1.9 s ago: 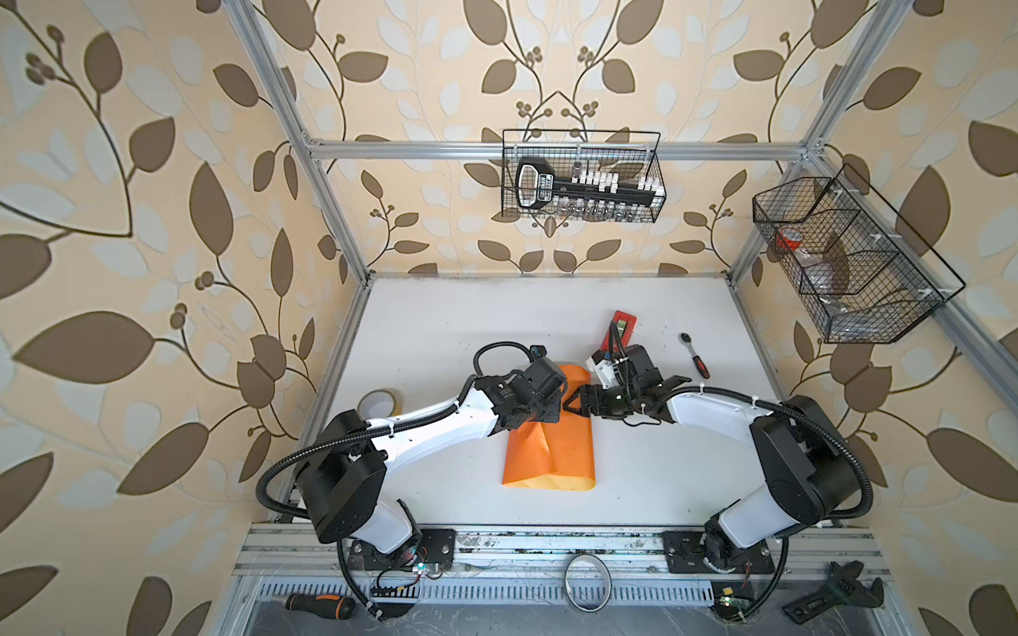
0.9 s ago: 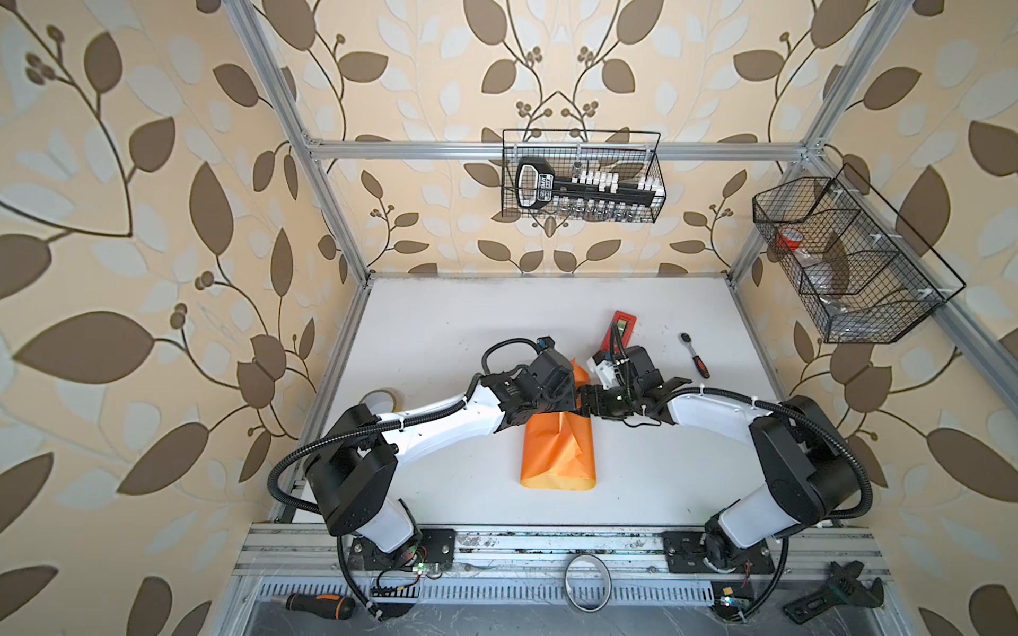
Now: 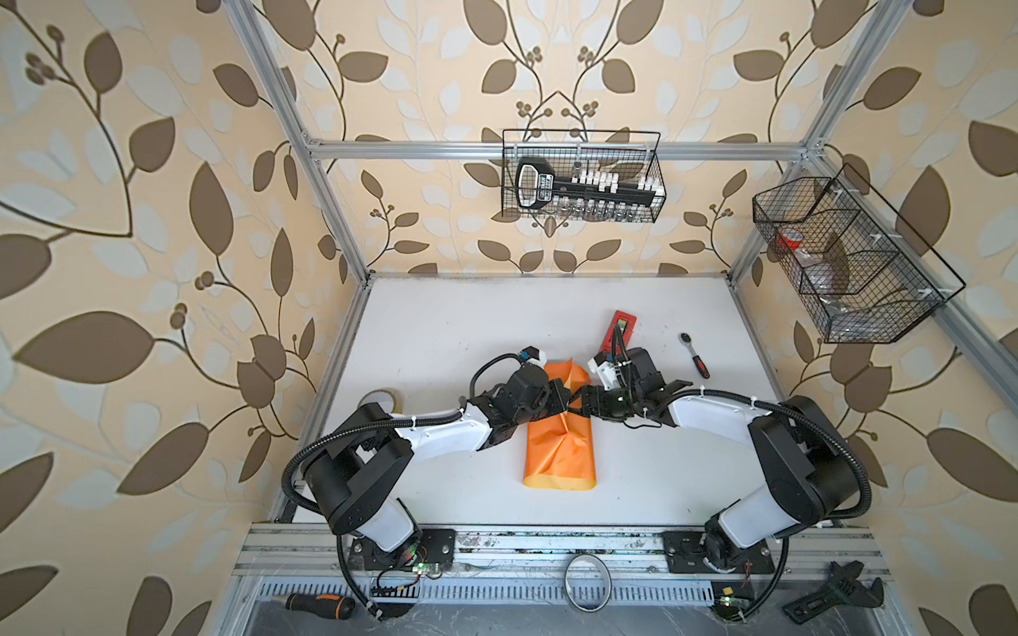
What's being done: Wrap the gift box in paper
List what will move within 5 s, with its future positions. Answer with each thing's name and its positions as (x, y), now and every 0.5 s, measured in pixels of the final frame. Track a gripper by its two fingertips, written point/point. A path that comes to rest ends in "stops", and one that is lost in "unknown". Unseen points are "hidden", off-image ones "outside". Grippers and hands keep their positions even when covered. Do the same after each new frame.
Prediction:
right gripper: (566, 409)/(566, 402) (568, 409)/(568, 402) (568, 409)/(568, 402) (571, 409)/(571, 401) (585, 409)/(584, 395) (589, 399)/(588, 395) (577, 407)/(577, 402) stops

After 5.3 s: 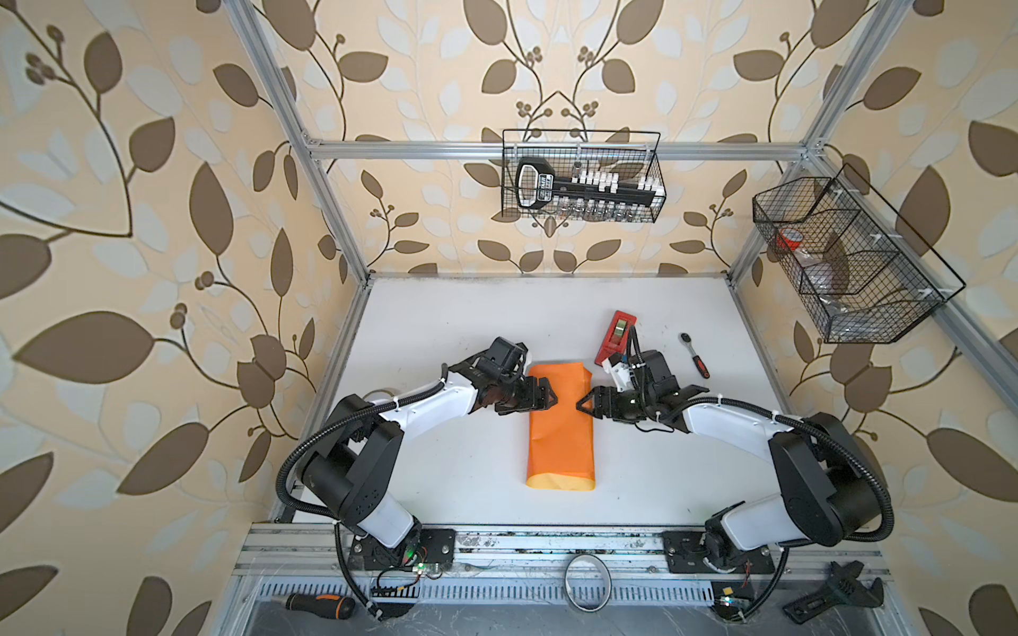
right gripper: (576, 409)/(576, 404) (577, 409)/(577, 404) (603, 374)/(603, 370) (616, 345)/(617, 340) (612, 341)/(613, 336) (610, 342)/(612, 337) (610, 342)/(611, 337) (611, 342)/(612, 338) (611, 343)/(612, 340) (611, 342)/(613, 339) (612, 335)/(614, 331)

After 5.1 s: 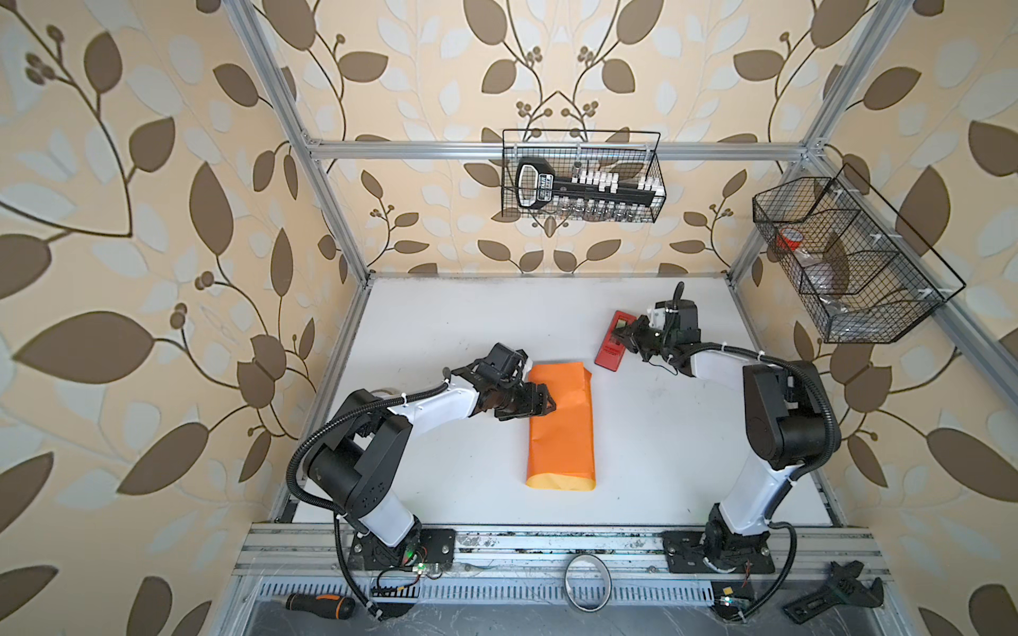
right gripper: (612, 334)/(614, 329) (608, 337)/(609, 334) (601, 358)/(603, 355) (603, 365)/(604, 362) (606, 374)/(607, 371) (611, 379)/(611, 376) (595, 385)/(597, 382) (585, 391)/(588, 388) (584, 398)/(587, 395) stops

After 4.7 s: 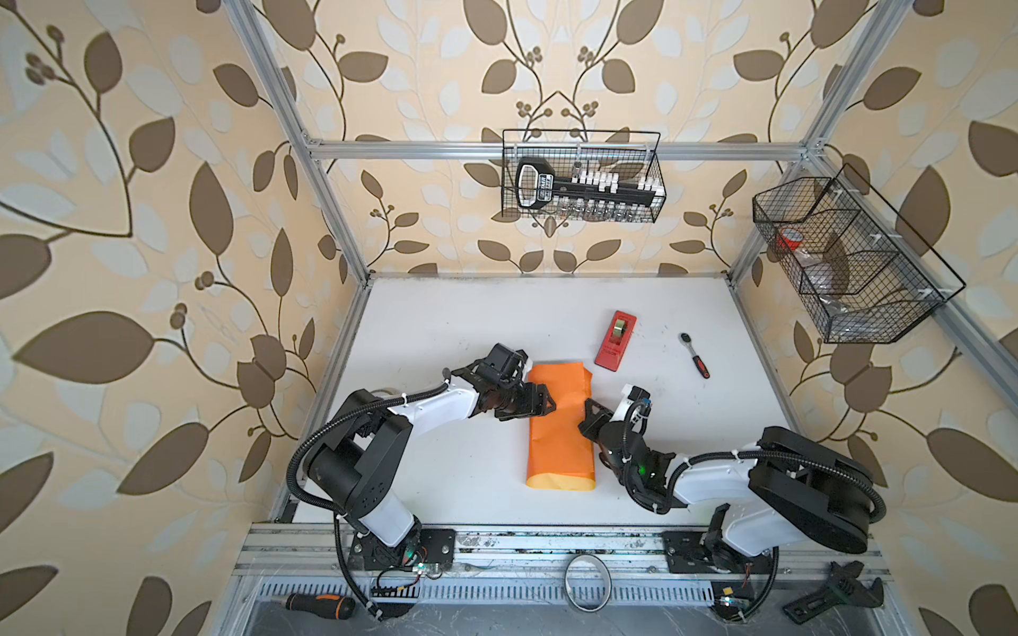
right gripper: (584, 402)/(587, 399) (584, 402)/(587, 399) (581, 402)/(585, 397) (583, 404)/(588, 397) (591, 397)/(596, 392) (610, 397)/(615, 392) (594, 410)/(597, 407) (585, 415)/(587, 410) stops

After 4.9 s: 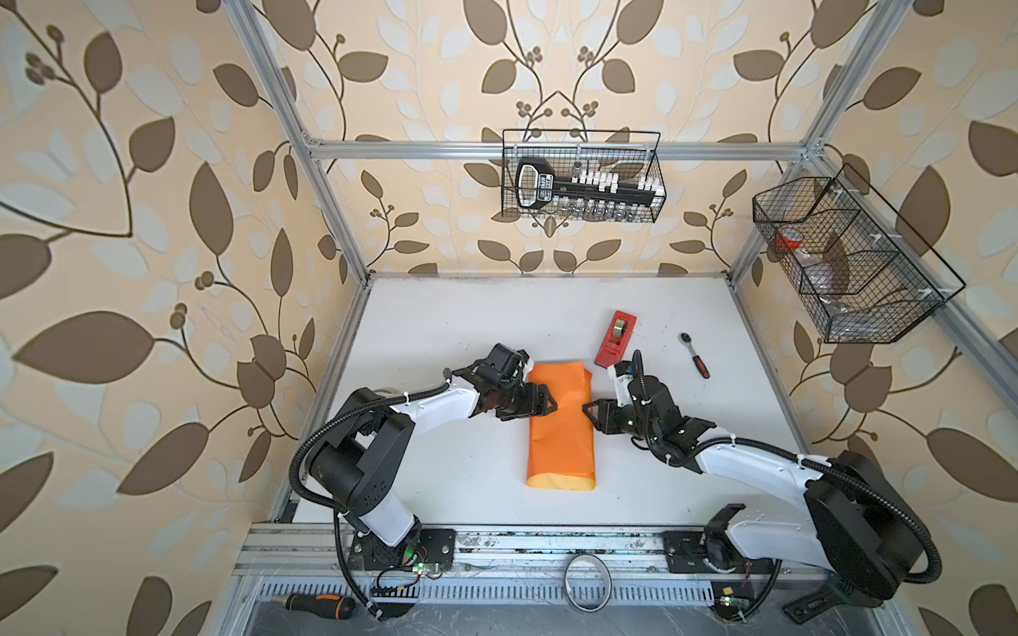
gift box in orange wrapping paper: (562, 426) (562, 426) (562, 426) (562, 426) (562, 426) (562, 426) (558, 418) (550, 399) stops
left gripper: (557, 409)/(557, 402) (557, 409)/(557, 402) (557, 409)/(557, 402) (557, 409)/(557, 402) (556, 410)/(556, 403) (553, 415)/(553, 408) (552, 409)/(552, 404) (547, 390)/(547, 384) (545, 380)/(545, 376) stops
right gripper: (582, 409)/(584, 404) (584, 407)/(584, 404) (580, 408)/(581, 404) (576, 409)/(578, 404) (576, 406)/(578, 401) (571, 417)/(573, 413) (565, 411)/(566, 408) (558, 387)/(558, 382) (569, 374)/(571, 370) stops

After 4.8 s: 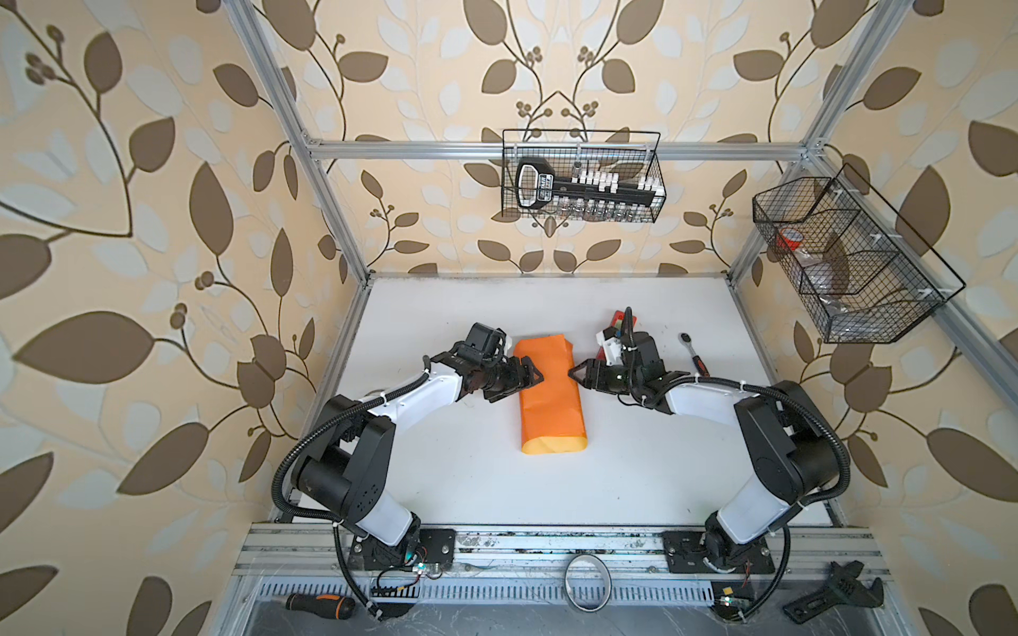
left gripper: (542, 382)/(542, 377) (541, 383)/(541, 378) (539, 386)/(539, 382) (536, 394)/(536, 390) (534, 404)/(534, 399) (539, 423)/(540, 417) (539, 433)/(541, 425) (539, 433)/(543, 425) (534, 435)/(538, 425) stops
right gripper: (568, 375)/(569, 370) (570, 377)/(571, 373) (572, 381)/(574, 378) (575, 389)/(577, 384) (576, 399)/(577, 394) (568, 421)/(569, 416) stops

